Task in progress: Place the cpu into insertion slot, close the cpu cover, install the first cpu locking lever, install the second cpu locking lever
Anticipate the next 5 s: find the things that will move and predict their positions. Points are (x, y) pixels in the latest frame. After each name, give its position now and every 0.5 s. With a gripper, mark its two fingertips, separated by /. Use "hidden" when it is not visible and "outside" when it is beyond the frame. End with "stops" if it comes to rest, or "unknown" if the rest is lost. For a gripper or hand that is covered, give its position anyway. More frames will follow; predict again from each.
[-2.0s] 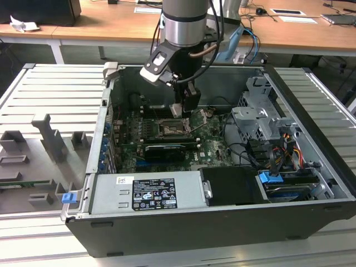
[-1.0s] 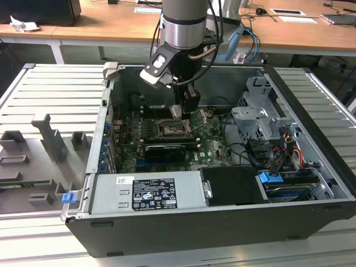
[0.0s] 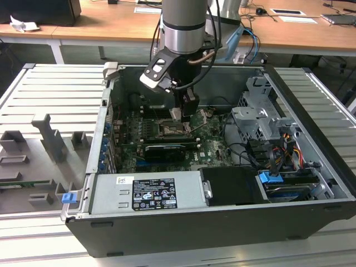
gripper: (185, 122)/(179, 110) (185, 123)/(179, 111) (185, 124)/(179, 111) (184, 124)/(179, 112) (184, 125)/(179, 113) (184, 126)/(179, 114) (183, 127)/(179, 115) (183, 128)/(179, 116) (182, 129)/(179, 117) stops

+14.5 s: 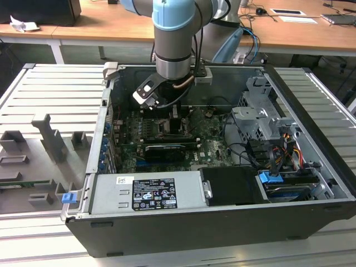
gripper: (174, 135)/(173, 123) (174, 135)/(173, 124) (174, 136)/(173, 124) (174, 136)/(173, 123) (174, 136)/(173, 123) (174, 136)/(173, 124) (174, 136)/(173, 123) (174, 135)/(173, 122) (174, 134)/(173, 121) (174, 130)/(173, 125) (174, 127)/(174, 127)

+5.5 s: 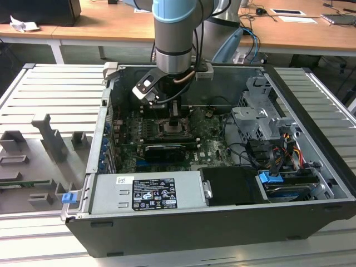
gripper: (174, 127)/(174, 126) (174, 126)/(174, 126) (174, 125)/(174, 125) (174, 124)/(174, 124) (175, 124)/(175, 124) (176, 121)/(176, 121) (176, 120)/(176, 120) (177, 118)/(177, 118) stops

